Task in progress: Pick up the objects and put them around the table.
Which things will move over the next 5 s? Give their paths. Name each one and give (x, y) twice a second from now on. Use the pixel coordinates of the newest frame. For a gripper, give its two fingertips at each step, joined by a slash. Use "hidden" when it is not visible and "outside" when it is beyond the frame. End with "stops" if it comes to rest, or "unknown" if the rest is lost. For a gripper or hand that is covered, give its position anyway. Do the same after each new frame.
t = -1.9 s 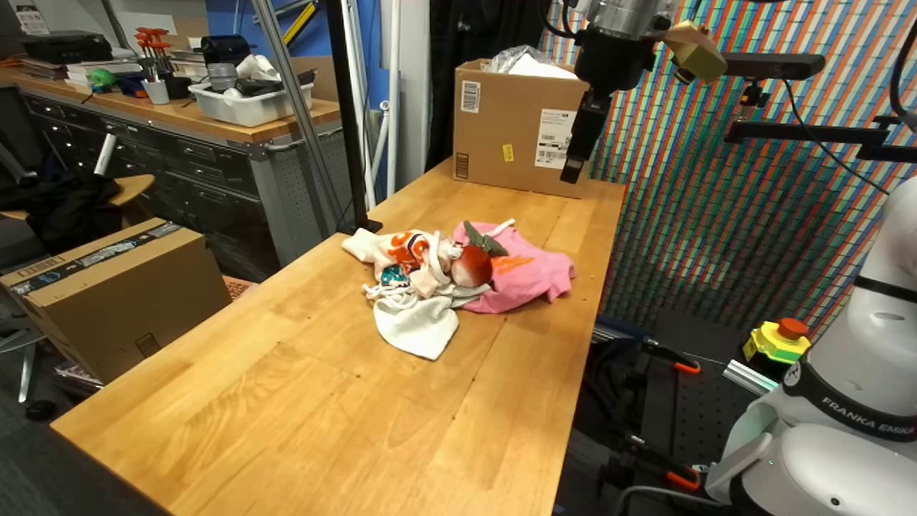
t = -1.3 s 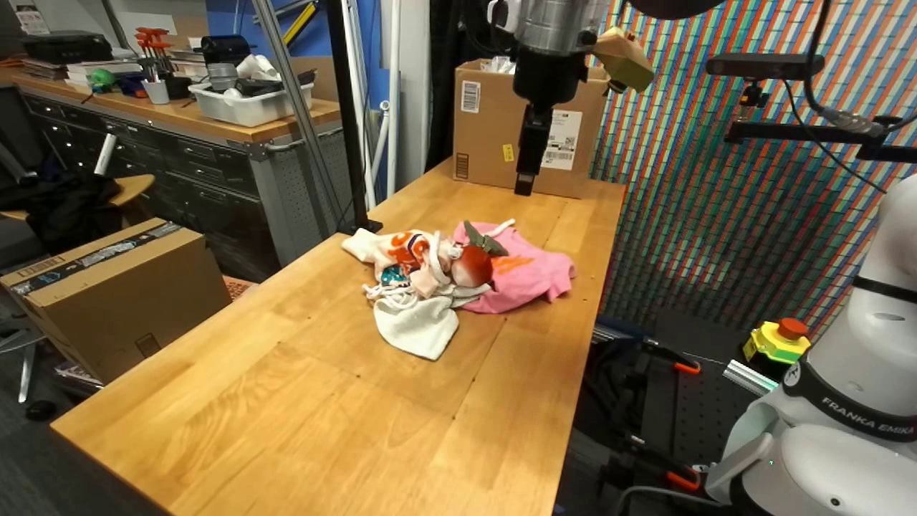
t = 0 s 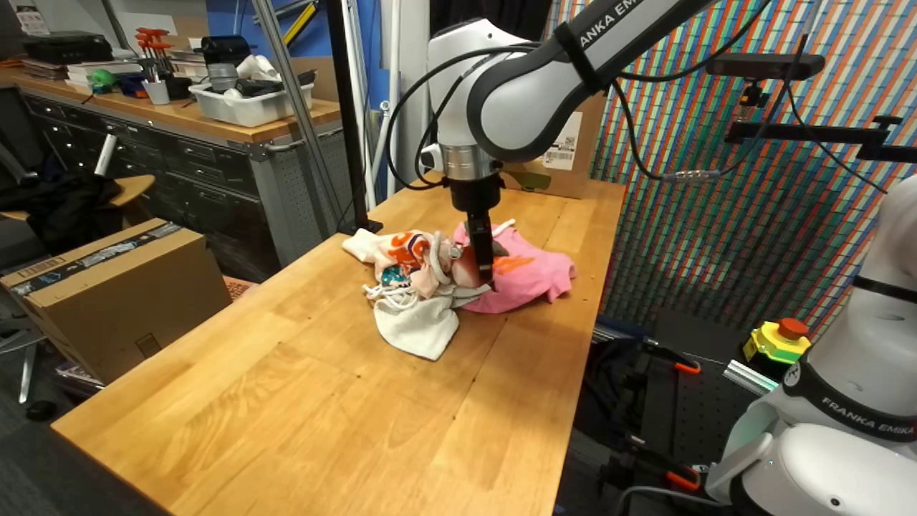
red plush radish with green leaves: (476, 259) (474, 259) (476, 259) (475, 252) (473, 222) (479, 174) (511, 147) (548, 142) (560, 159) (567, 179) (562, 194)
gripper: (481, 247)/(487, 275) (471, 249)/(474, 277) (471, 256)/(473, 274) (473, 260)/(473, 265) (473, 222)/(473, 226) (480, 165)/(479, 169) (513, 137)/(510, 140) (549, 132)/(545, 135) (562, 137)/(558, 139) (578, 136)/(558, 148) (570, 131)/(539, 151)

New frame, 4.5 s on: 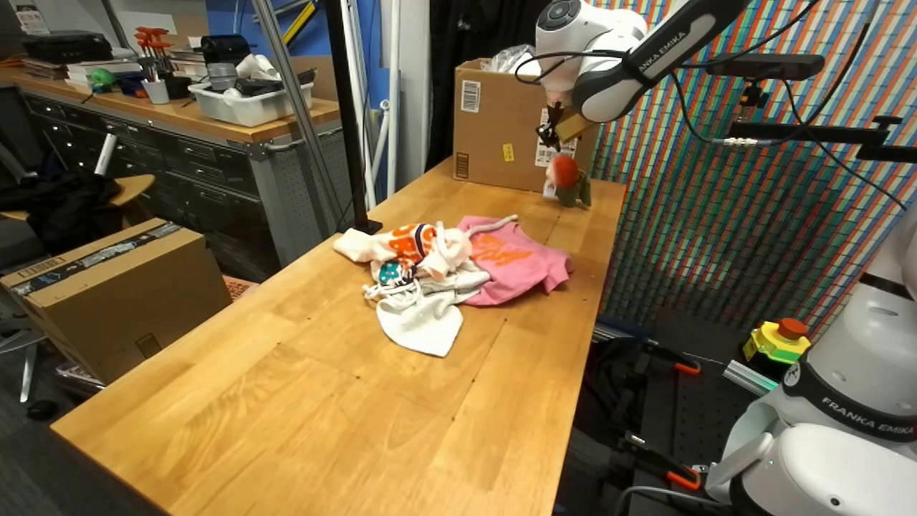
red plush radish with green leaves: (567, 178) (562, 194) stops
peach printed shirt: (408, 251) (408, 251) (408, 251) (408, 251) (408, 251) (408, 251) (408, 251) (408, 250) (408, 249) (397, 228) (388, 184)
gripper: (577, 136)/(558, 147) (573, 131)/(542, 151) (518, 139)/(491, 164) (465, 165)/(444, 198) (435, 193)/(423, 231) (422, 209)/(414, 248) (421, 220)/(413, 257) (420, 225)/(415, 246) (420, 232)/(420, 235) (408, 204)/(407, 207) (406, 144)/(404, 147)

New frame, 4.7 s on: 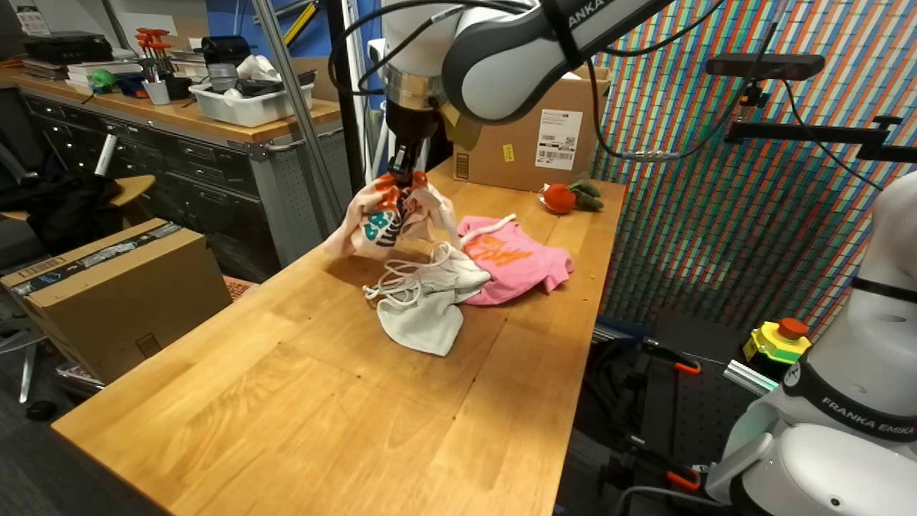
peach printed shirt: (391, 216) (387, 168) (375, 198) (363, 233) (329, 264) (277, 292) (226, 320) (208, 344) (213, 366) (218, 383) (218, 383)
gripper: (405, 183)/(404, 186) (408, 131)/(406, 133) (401, 116)/(399, 119) (375, 160)/(374, 163) (357, 229)/(356, 233) (311, 264)/(310, 269) (227, 277)/(225, 282) (188, 282)/(183, 290) (195, 248)/(166, 290) (276, 203)/(243, 251) (386, 199)/(359, 237)

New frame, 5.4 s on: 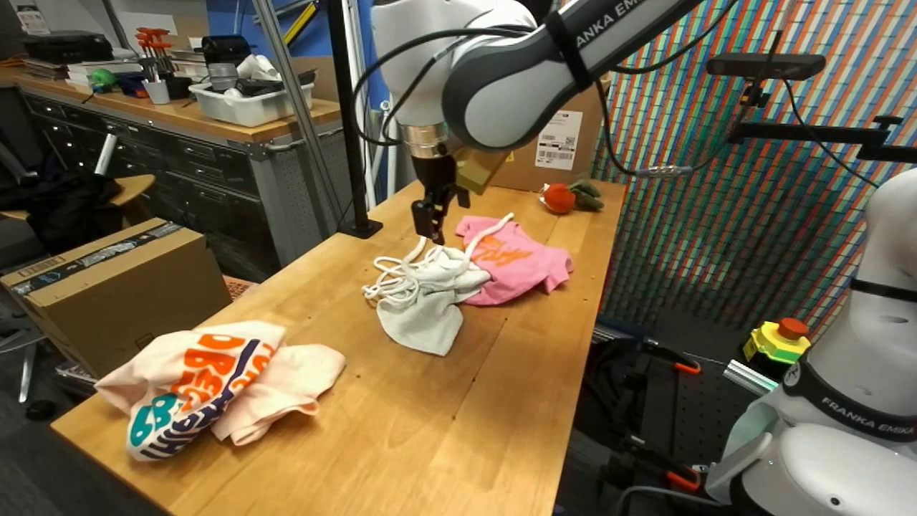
pink cloth: (512, 262) (512, 262) (512, 262) (512, 262) (512, 262) (510, 262) (510, 262) (512, 257) (515, 251) (517, 222) (518, 180)
gripper: (464, 206)/(441, 240) (538, 205)/(519, 236) (549, 216)/(536, 244) (548, 240)/(544, 265) (552, 255)/(550, 281) (538, 255)/(537, 283) (531, 255)/(528, 285) (530, 262)/(528, 281) (528, 256)/(527, 259) (539, 205)/(539, 207) (540, 137)/(540, 140)

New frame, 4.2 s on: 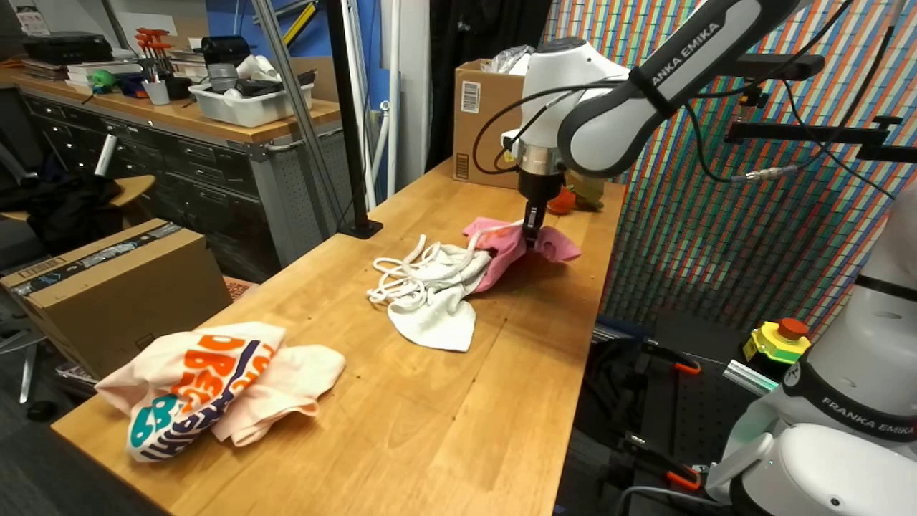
pink cloth: (516, 248) (517, 205) (519, 163) (518, 130) (492, 132) (450, 90) (439, 54) (449, 47) (455, 174) (456, 195) (456, 195)
gripper: (531, 241)/(531, 244) (541, 176)/(540, 178) (536, 117)/(535, 119) (527, 99)/(526, 101) (500, 105)/(499, 107) (459, 62)/(457, 63) (448, 27)/(445, 29) (461, 7)/(454, 10) outside/(457, 3) outside/(430, 7) (467, 30)/(429, 57)

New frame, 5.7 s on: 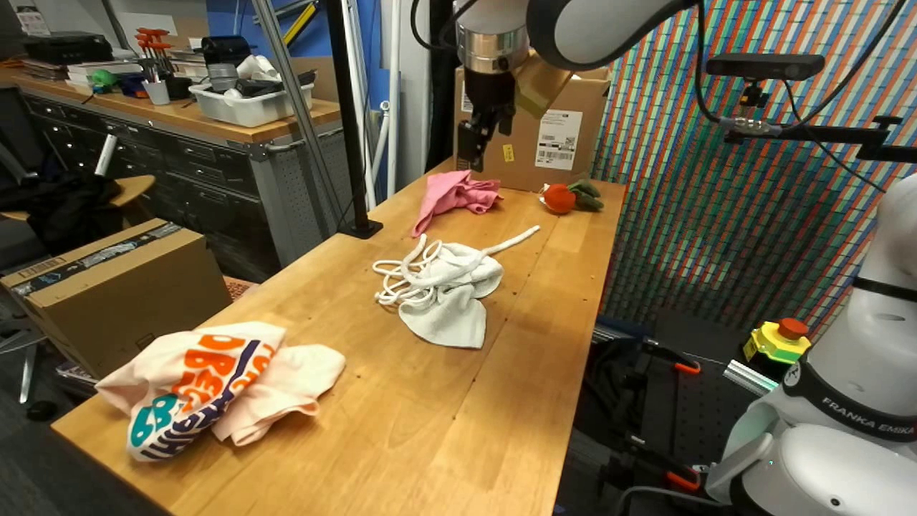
gripper: (503, 132)/(477, 166) (504, 171)/(489, 208) (490, 217)/(484, 254) (477, 254)/(466, 288) (479, 276)/(461, 305) (483, 283)/(465, 310) (476, 283)/(461, 309) (472, 288)/(464, 304) (464, 297)/(463, 300) (461, 285)/(461, 288) (450, 259)/(450, 263)

